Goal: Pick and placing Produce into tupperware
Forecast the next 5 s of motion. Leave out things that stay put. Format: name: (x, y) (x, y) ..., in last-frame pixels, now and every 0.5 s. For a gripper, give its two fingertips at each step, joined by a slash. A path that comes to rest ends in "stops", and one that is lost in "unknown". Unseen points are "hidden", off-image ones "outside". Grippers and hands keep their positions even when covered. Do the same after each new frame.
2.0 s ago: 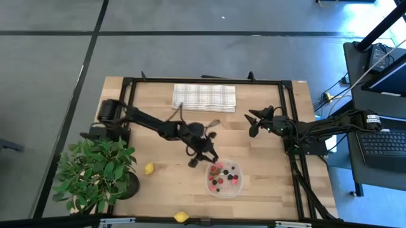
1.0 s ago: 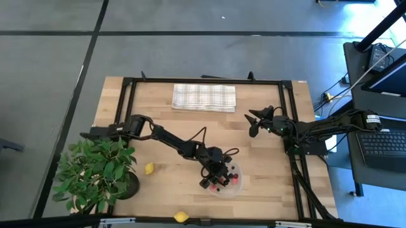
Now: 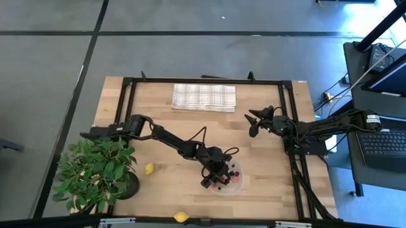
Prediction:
green potted plant: (97, 175) (97, 175) (97, 175) (97, 175) (97, 176) (97, 177) (95, 179) (93, 182) stops
robot's left gripper: (231, 180)/(227, 185) (232, 175)/(227, 183) (219, 168)/(214, 176) (198, 182)/(193, 191) (194, 187)/(187, 199) (195, 185)/(185, 200) (191, 191)/(182, 207) (192, 202)/(182, 217) (192, 206)/(181, 220) stops

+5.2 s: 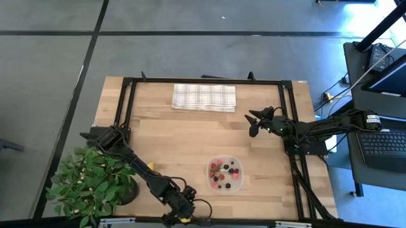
yellow lemon: (185, 217) (186, 217) (187, 217) (188, 217) (188, 217) (192, 211) (200, 195) (208, 180) (215, 175) (222, 173) (225, 171)
robot's left gripper: (191, 207)/(181, 221) (191, 208)/(181, 221) (193, 209)/(183, 221) (195, 210)/(185, 221) (194, 212)/(184, 222) (194, 213)/(187, 221) (196, 209)/(189, 216) (209, 179)/(204, 188) (223, 169)/(216, 176) (229, 170)/(222, 176) (230, 169)/(224, 175)

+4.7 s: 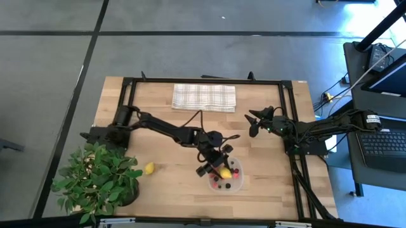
robot's left gripper: (230, 171)/(223, 177) (230, 169)/(224, 175) (231, 166)/(226, 172) (231, 168)/(225, 175) (233, 167)/(226, 176) (223, 151)/(216, 161) (185, 144)/(179, 154) (155, 143)/(159, 152) (143, 152)/(152, 159) (147, 157)/(155, 163) (143, 163)/(153, 168)

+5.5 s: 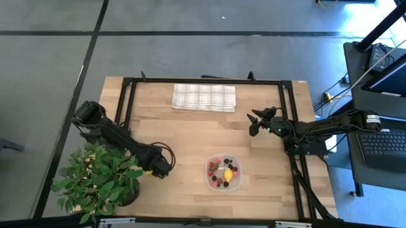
yellow lemon: (149, 168) (149, 168) (149, 168) (149, 168) (150, 166) (164, 159) (199, 153) (218, 157) (222, 166) (222, 170) (220, 172)
robot's left gripper: (146, 166)/(155, 172) (146, 166)/(155, 173) (147, 166)/(155, 172) (147, 166)/(155, 172) (147, 166)/(153, 171) (160, 160)/(164, 166) (206, 149)/(206, 157) (224, 158)/(222, 166) (226, 164)/(225, 172) stops

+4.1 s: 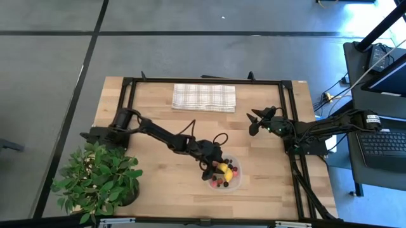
yellow lemon: (228, 175) (229, 179) (230, 183) stops
yellow lemon: (223, 168) (221, 170) (220, 172) (220, 174) stops
robot's left gripper: (226, 165)/(225, 173) (227, 165)/(226, 174) (228, 165)/(226, 174) (226, 156)/(223, 166) (196, 115)/(195, 126) (169, 115)/(169, 125) (161, 115)/(162, 124) stops
robot's right gripper: (247, 114)/(251, 110) (247, 114)/(251, 110) (247, 114)/(251, 110) (247, 114)/(251, 110) (247, 112)/(252, 107) (251, 108)/(255, 104) (255, 108)/(259, 103) (258, 108)/(263, 103) (261, 106)/(265, 101) stops

